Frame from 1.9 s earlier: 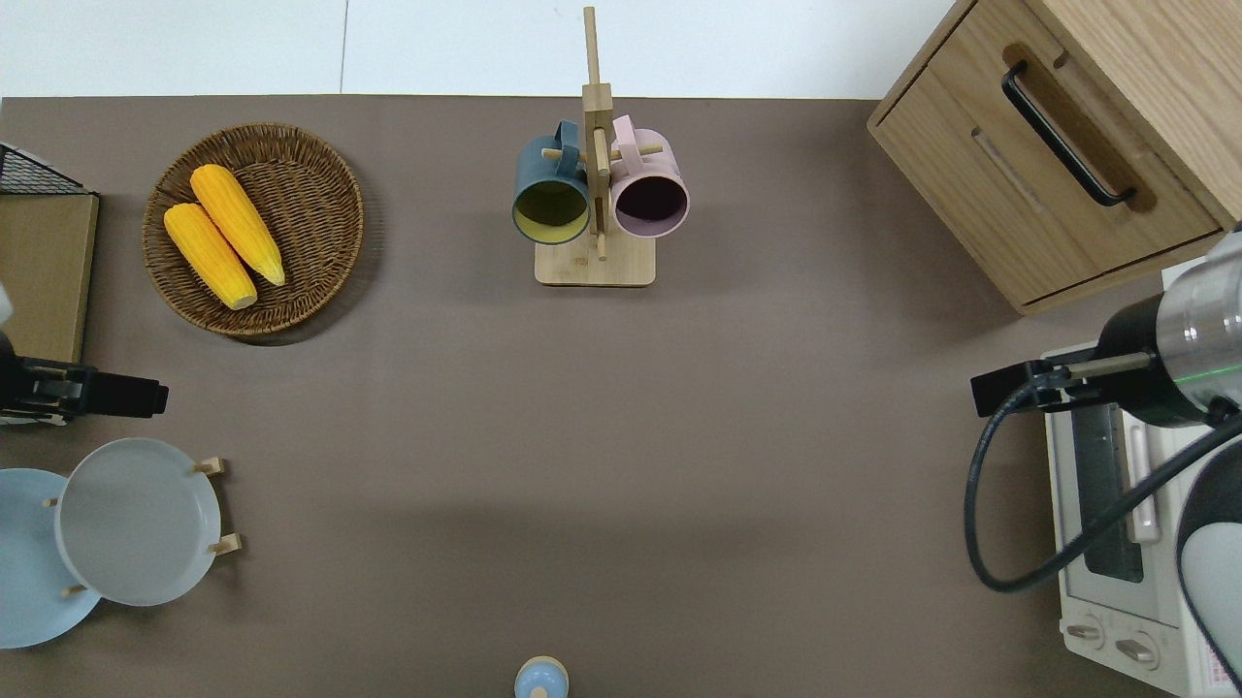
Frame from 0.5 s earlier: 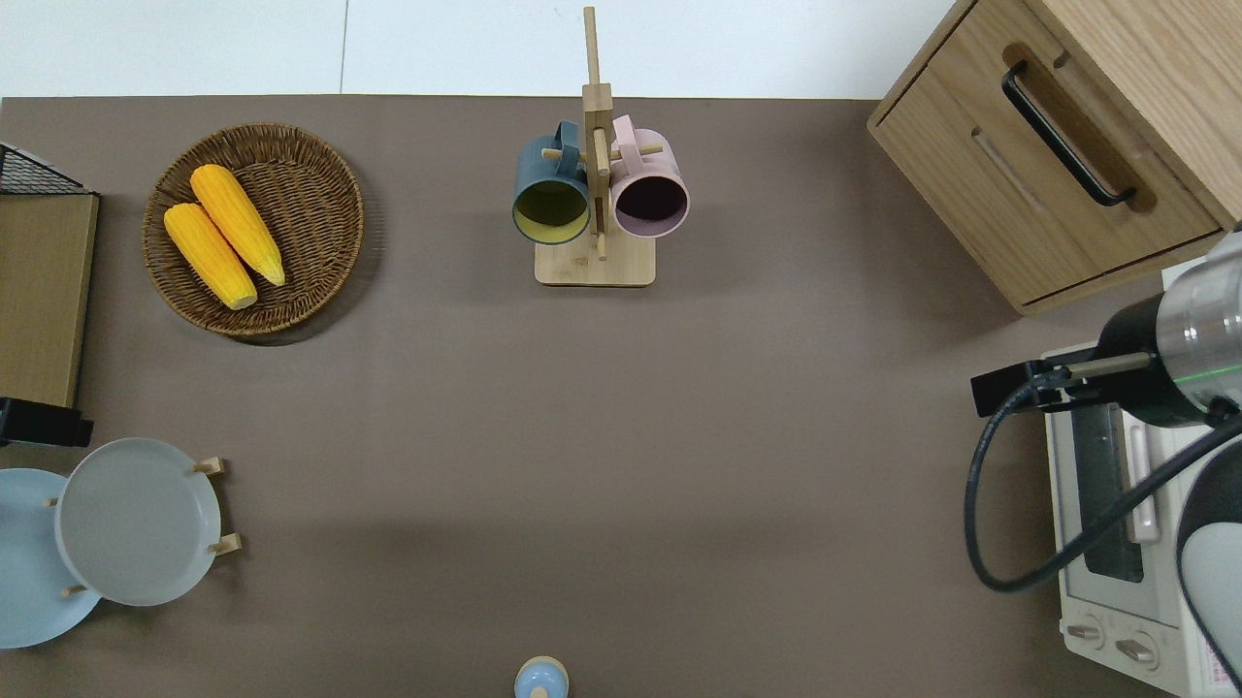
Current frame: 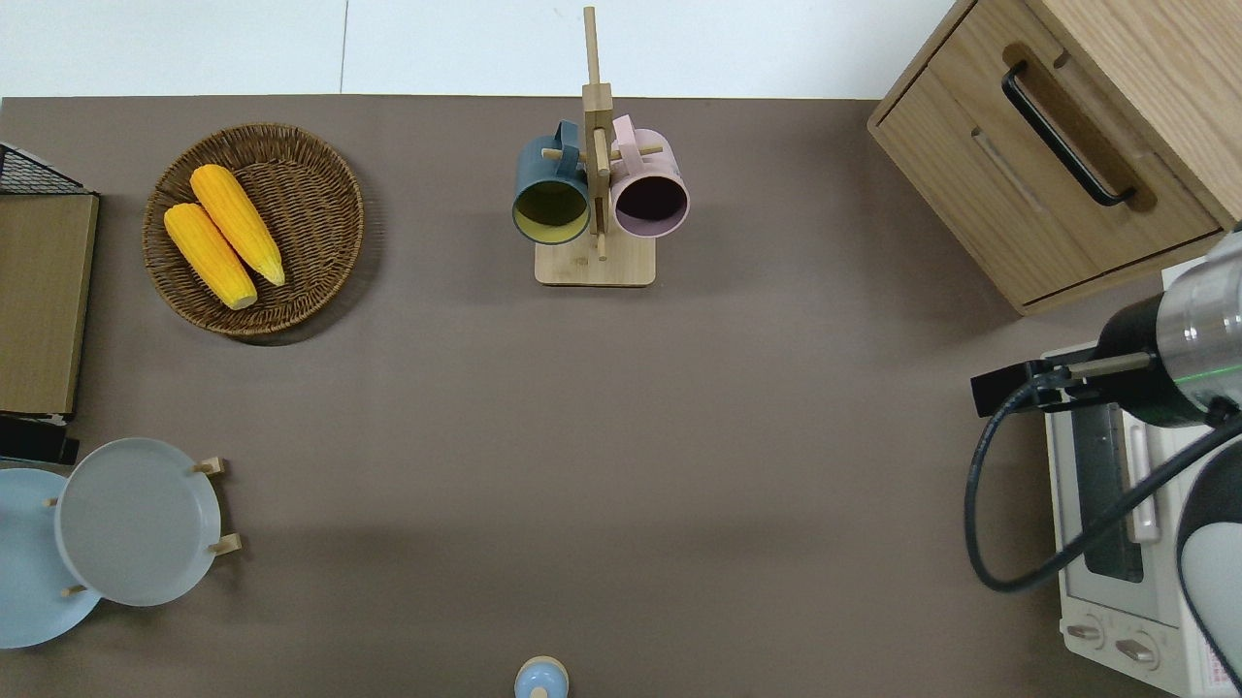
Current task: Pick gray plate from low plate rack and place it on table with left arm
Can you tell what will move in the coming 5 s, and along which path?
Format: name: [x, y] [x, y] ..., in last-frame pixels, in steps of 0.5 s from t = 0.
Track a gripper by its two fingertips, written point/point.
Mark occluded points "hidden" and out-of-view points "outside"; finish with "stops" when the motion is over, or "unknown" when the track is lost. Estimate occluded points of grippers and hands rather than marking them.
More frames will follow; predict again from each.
left gripper: [76, 448]/[70, 454] [85, 457]/[79, 463] [97, 470]/[90, 475] [109, 484]/[101, 487] [122, 496]/[113, 498] [129, 503]/[119, 505] [129, 509]/[119, 510] [120, 515]/[113, 515] [107, 515]/[103, 515] [97, 513]/[93, 514] [86, 514]/[82, 516]

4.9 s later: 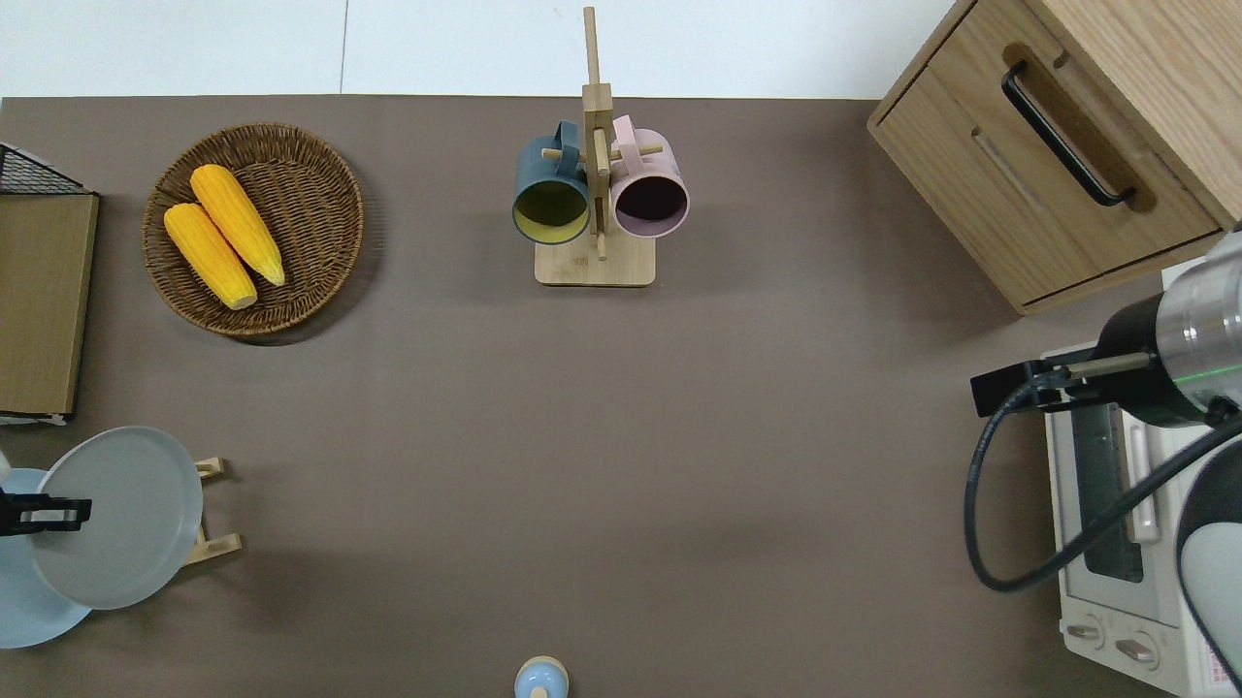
gray plate: [116, 518] [106, 528] [95, 539] [148, 539] [209, 548] [272, 559] [334, 556] [376, 545] [385, 537] [378, 532] [363, 524]
left gripper: [89, 512]/[85, 514] [76, 520]/[72, 521] [62, 527]/[58, 527] [115, 529]/[111, 529] [179, 537]/[175, 537] [244, 546]/[240, 546] [309, 543]/[305, 543] [352, 532]/[348, 532] [362, 526]/[358, 526] [370, 523]/[364, 523] [375, 512]/[365, 513]

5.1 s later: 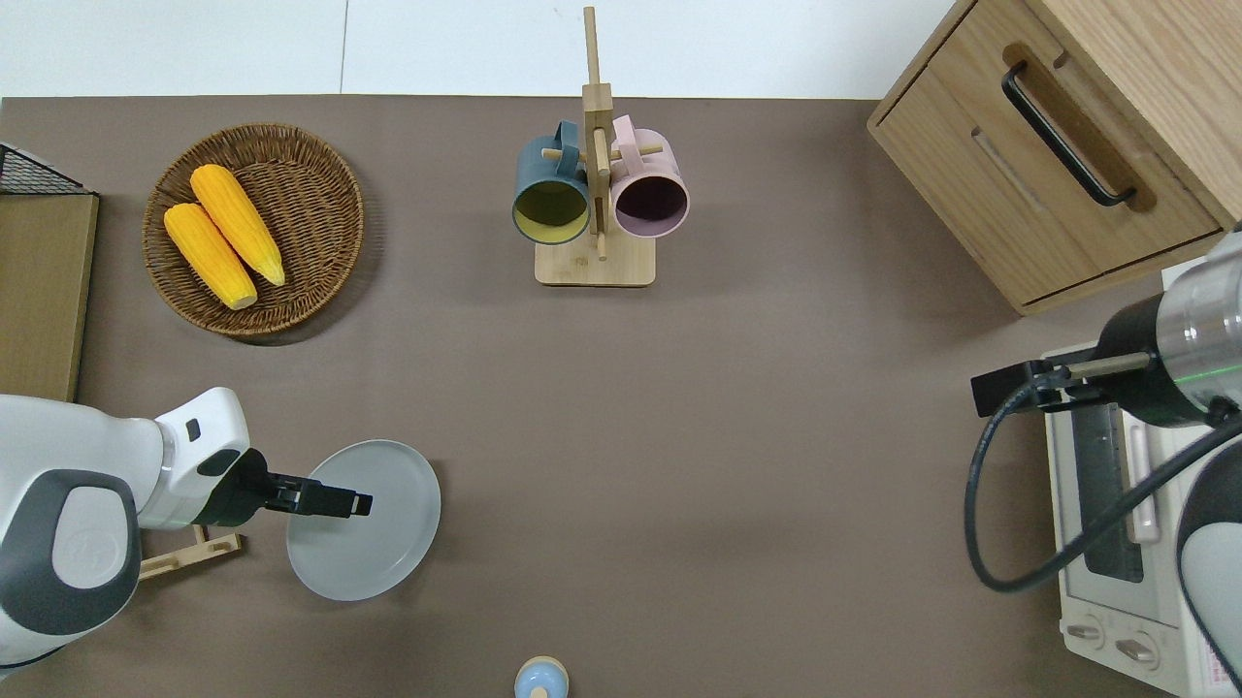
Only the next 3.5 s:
left gripper: [371, 504]/[361, 506] [331, 461]/[322, 467] [266, 452]/[256, 458] [180, 452]/[171, 459] [117, 450]/[109, 458] [100, 447]/[92, 455] [109, 445]/[101, 453] [126, 442]/[120, 450]

